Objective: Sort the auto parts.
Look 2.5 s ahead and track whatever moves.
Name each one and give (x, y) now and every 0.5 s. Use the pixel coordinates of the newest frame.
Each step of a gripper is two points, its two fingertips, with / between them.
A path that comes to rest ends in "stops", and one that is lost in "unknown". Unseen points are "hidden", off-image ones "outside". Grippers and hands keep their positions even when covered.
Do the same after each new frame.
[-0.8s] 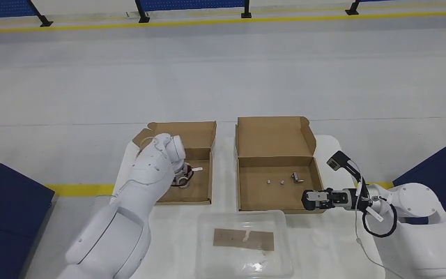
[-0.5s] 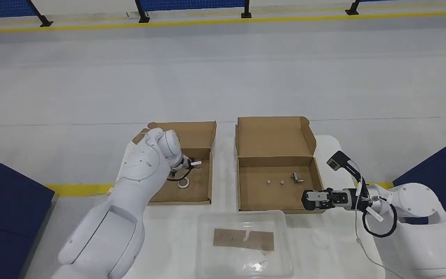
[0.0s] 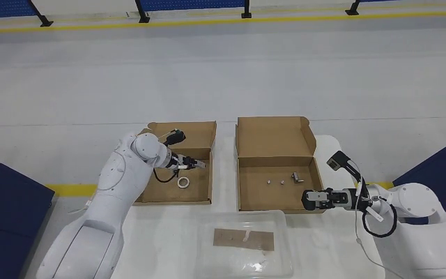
robot's left gripper: (180, 170)/(207, 164) (185, 171)/(209, 163) (192, 181)/(196, 173) (189, 199)/(186, 194) stops

